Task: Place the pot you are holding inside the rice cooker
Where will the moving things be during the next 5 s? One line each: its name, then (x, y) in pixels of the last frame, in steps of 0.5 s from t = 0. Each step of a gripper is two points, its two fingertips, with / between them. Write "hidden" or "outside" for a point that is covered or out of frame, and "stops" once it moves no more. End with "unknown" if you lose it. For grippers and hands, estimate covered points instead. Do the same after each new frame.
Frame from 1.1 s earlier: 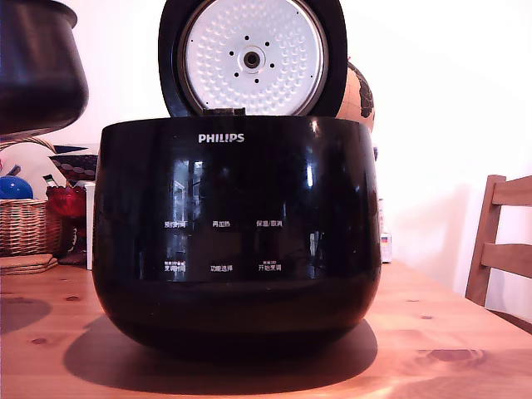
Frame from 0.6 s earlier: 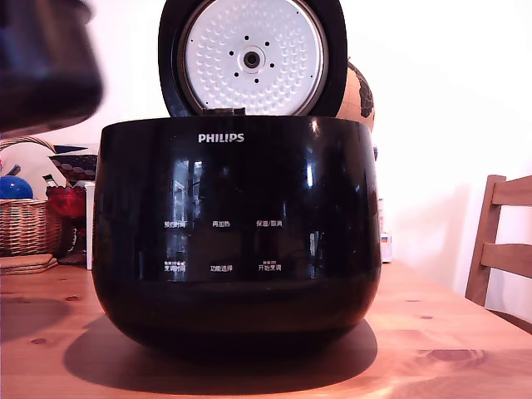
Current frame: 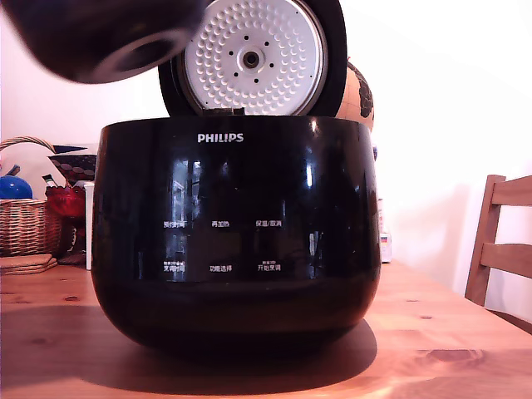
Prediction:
black inner pot: (98, 12) (167, 4) (221, 30) (230, 48) (226, 66) (228, 86) (234, 107) (236, 115) hidden hidden hidden
black robot gripper: outside outside outside (180, 20)/(187, 18) (180, 38)/(187, 36) (182, 67)/(190, 63) (192, 89)/(199, 84) (198, 96)/(205, 91) (207, 97)/(214, 92) (219, 97)/(226, 93) (223, 101)/(230, 96)

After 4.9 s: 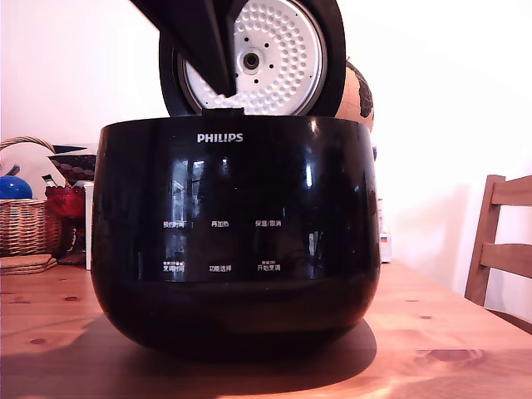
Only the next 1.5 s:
black robot gripper: (229, 97)/(235, 93) (202, 114)/(211, 109) outside outside

